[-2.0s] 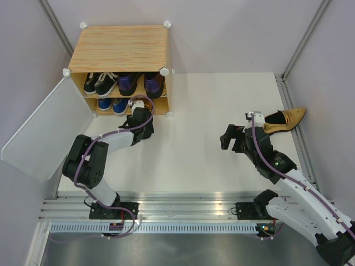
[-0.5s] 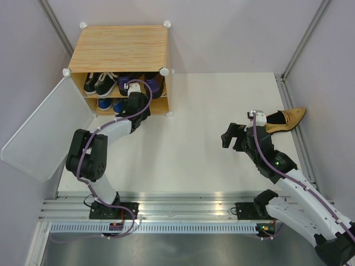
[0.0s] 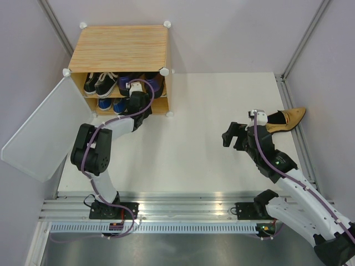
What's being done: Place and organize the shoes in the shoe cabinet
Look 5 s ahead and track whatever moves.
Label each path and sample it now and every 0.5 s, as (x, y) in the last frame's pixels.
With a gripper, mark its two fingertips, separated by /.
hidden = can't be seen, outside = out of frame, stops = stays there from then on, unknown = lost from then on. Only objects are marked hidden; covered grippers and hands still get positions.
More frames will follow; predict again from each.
robot's left gripper: (135, 109)/(147, 107) (135, 107)/(147, 105) (135, 107)/(146, 105) (134, 108)/(146, 106) (131, 110)/(146, 107) (127, 111)/(141, 107) (141, 123)/(141, 123) (143, 117)/(144, 117) (141, 113)/(141, 113) (140, 110)/(140, 110) (139, 109)/(140, 109)

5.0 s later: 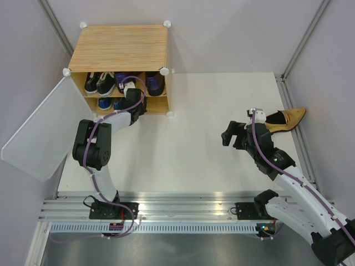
gold loafer: (280, 122) (280, 122) (280, 122) (280, 122) (280, 122) (279, 122) (260, 123) (207, 125) (201, 126) stops
robot's left gripper: (139, 109)/(140, 109) (134, 111)/(141, 108) (140, 113)/(149, 109) (136, 108)/(147, 106) (122, 120)/(139, 120) (113, 119)/(132, 118) (111, 119)/(131, 117) (110, 119)/(130, 117) (125, 120)/(143, 121) (169, 127)/(187, 134) (190, 131)/(206, 138)
robot's right gripper: (223, 134)/(241, 136) (223, 134)/(242, 136) (231, 132)/(250, 137) (252, 118)/(269, 127) (256, 109)/(273, 116) (255, 115)/(266, 119) (240, 119)/(243, 120) (187, 136)/(194, 135) (197, 118)/(216, 119) (227, 122)/(246, 126) (230, 124)/(249, 127)

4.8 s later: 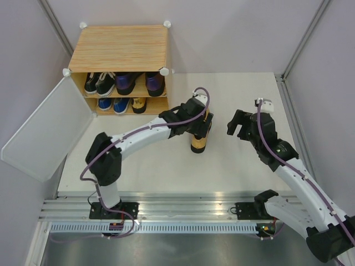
gold loafer: (201, 126) (200, 126) (201, 126) (203, 128) (185, 138) (161, 147) (155, 143) (157, 137) (158, 133) (154, 129) (153, 126)
robot's left gripper: (188, 124)/(205, 131) (192, 136)/(208, 141) (193, 138)/(208, 142) (191, 139)/(205, 142) (167, 152)/(180, 154) (147, 163)/(160, 161) (147, 160)/(158, 155) (151, 151)/(162, 148) (150, 146)/(162, 145) (145, 142)/(157, 141) (142, 139)/(154, 140)

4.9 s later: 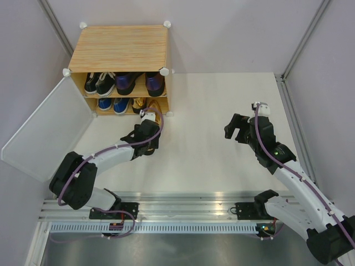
gold loafer: (153, 127) (154, 119) (154, 119) (155, 121) (154, 123) stops
robot's left gripper: (142, 140)/(154, 140) (144, 129)/(155, 130) (145, 125)/(156, 125) (146, 137)/(157, 135) (141, 148)/(158, 142) (144, 142)/(160, 135) (143, 151)/(159, 147) (144, 140)/(160, 137) (144, 131)/(161, 129) (151, 123)/(169, 124) (143, 132)/(161, 133)

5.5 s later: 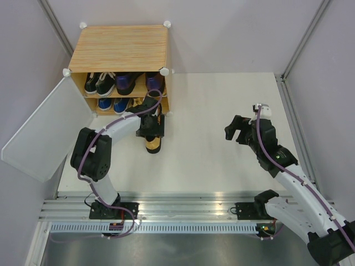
gold loafer: (154, 125) (154, 125) (155, 125) (155, 122) (155, 115) (155, 110) stops
robot's left gripper: (146, 137)/(162, 137) (149, 138)/(161, 138) (149, 137)/(160, 137) (149, 132)/(160, 133) (147, 122)/(158, 123) (148, 116)/(159, 117) (147, 113)/(161, 115) (146, 113)/(161, 115) (143, 110)/(155, 109) (149, 132)/(149, 132) (150, 142)/(150, 142)

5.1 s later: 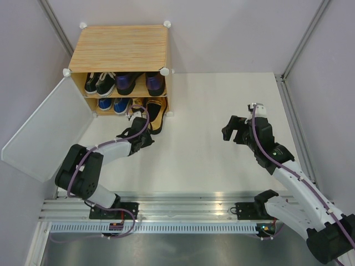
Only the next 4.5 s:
robot's left gripper: (150, 140)/(150, 140) (147, 127)/(147, 127) (146, 121)/(147, 121) (149, 135)/(155, 132) (152, 126)/(158, 124) (152, 124)/(159, 122) (152, 123)/(158, 121) (152, 122)/(158, 121) (152, 122)/(158, 120) (145, 105)/(155, 102)

